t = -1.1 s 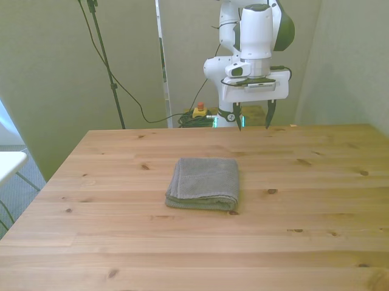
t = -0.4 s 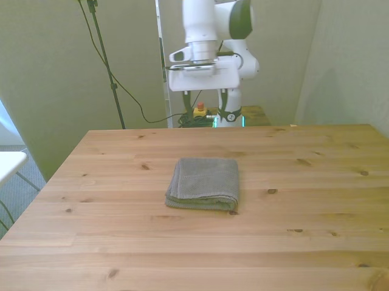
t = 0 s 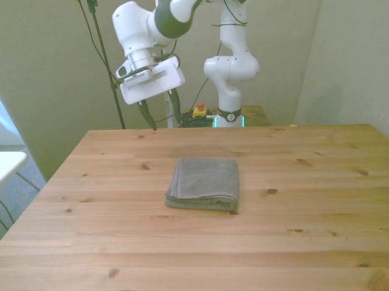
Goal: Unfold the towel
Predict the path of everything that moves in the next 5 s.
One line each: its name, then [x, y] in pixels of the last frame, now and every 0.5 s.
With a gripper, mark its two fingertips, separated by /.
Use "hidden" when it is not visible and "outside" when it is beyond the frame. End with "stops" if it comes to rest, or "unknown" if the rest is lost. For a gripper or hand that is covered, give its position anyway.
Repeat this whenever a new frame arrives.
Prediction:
grey towel: [204, 183] [204, 183] [204, 183] [204, 183] [204, 183] [204, 183] [205, 184] [205, 184] [205, 183] [214, 183] [227, 183]
gripper: [156, 129]/[177, 122] [155, 146]/[174, 135] [167, 152]/[186, 141] [176, 161]/[195, 150] [177, 161]/[196, 150] [176, 168]/[195, 156] [180, 170]/[195, 161] [185, 168]/[191, 164] [187, 162]/[187, 161] [217, 147]/[217, 147] [263, 145]/[263, 145]

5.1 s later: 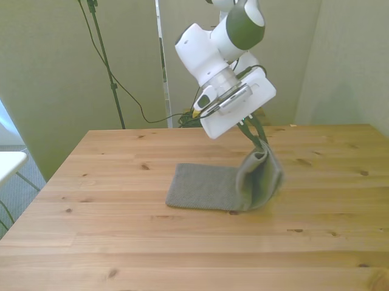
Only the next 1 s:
grey towel: [229, 183] [241, 184] [250, 185]
gripper: [268, 146]/[268, 146] [290, 154]/[290, 154] [293, 152]/[294, 152]

